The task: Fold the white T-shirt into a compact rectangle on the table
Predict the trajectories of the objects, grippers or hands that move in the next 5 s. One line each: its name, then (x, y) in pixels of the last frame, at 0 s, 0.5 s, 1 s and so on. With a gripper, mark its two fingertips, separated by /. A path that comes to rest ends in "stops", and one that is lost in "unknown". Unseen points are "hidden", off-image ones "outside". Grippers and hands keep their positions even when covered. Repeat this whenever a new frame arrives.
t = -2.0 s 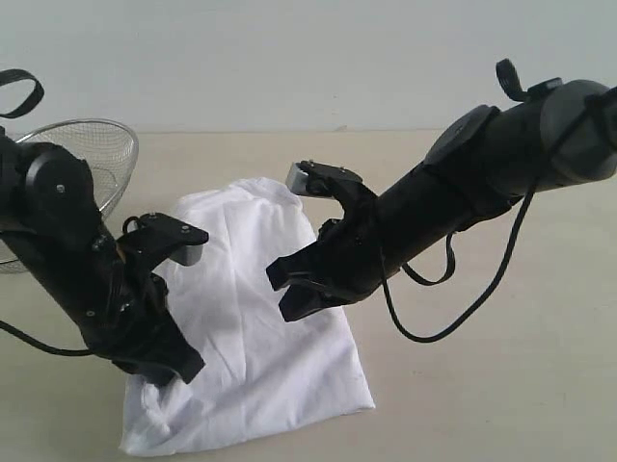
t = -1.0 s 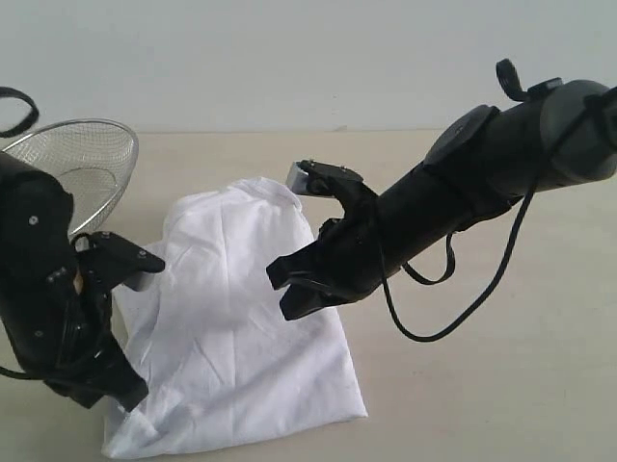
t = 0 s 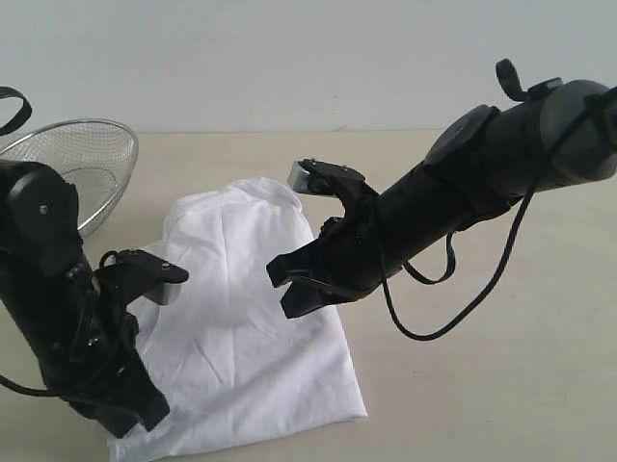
white T-shirt: (235, 324) (235, 324) (235, 324) (235, 324) (235, 324) (235, 324) (235, 324) (229, 326) (228, 326) (275, 288) (348, 231)
robot's left gripper: (132, 422)/(136, 424) (76, 344)/(80, 347) (154, 304)/(158, 306) (175, 293)/(178, 295) (124, 303)/(127, 304) (117, 247)/(121, 248) (176, 259)/(180, 260) (185, 294)/(188, 294) (185, 294)/(188, 295) (173, 206)/(177, 207) (152, 176)/(155, 177)
robot's right gripper: (281, 312)/(282, 312) (313, 271)/(313, 271) (334, 246)/(364, 253) (320, 279)/(355, 289) (311, 267)/(345, 277) (304, 275)/(336, 287) (292, 286)/(322, 303) (271, 297)/(302, 311) (286, 306)/(289, 307) (324, 260)/(326, 261) (397, 197)/(399, 198)

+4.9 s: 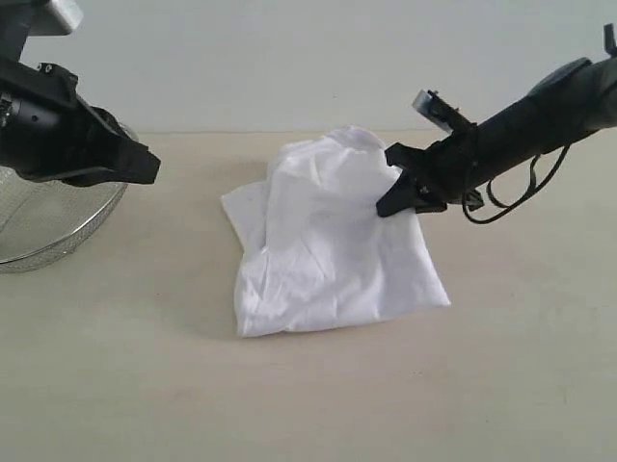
white T-shirt: (332, 237) (412, 206) (420, 201) (435, 195) (436, 194) (448, 193) stops
robot's left gripper: (153, 171)/(156, 172) (152, 187)/(155, 188) (152, 185)/(155, 186) (152, 180)/(155, 181) (151, 180)/(155, 181) (152, 179)/(155, 180) (152, 179)/(155, 180) (140, 157)/(144, 159) (135, 160)/(139, 160) (114, 180)/(118, 179) (106, 188)/(109, 188)
robot's right gripper: (381, 210)/(383, 211) (455, 189)/(457, 190) (465, 185)/(467, 186) (480, 191)/(483, 192) (483, 195)/(485, 196) (496, 193)/(501, 196) (485, 171)/(528, 190) (557, 90)/(558, 90) (550, 138)/(550, 138) (529, 276)/(530, 276) (529, 286)/(529, 286)

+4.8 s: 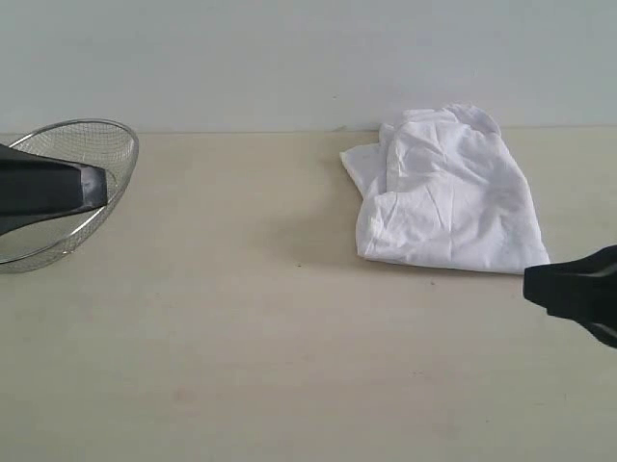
robot's left gripper: (106, 189)/(110, 188) outside outside outside outside stops
robot's right gripper: (529, 286)/(529, 286) (529, 286)/(529, 286) (528, 287)/(529, 287) (530, 277)/(530, 277) (531, 275)/(531, 275) (532, 272)/(533, 272) outside outside outside stops

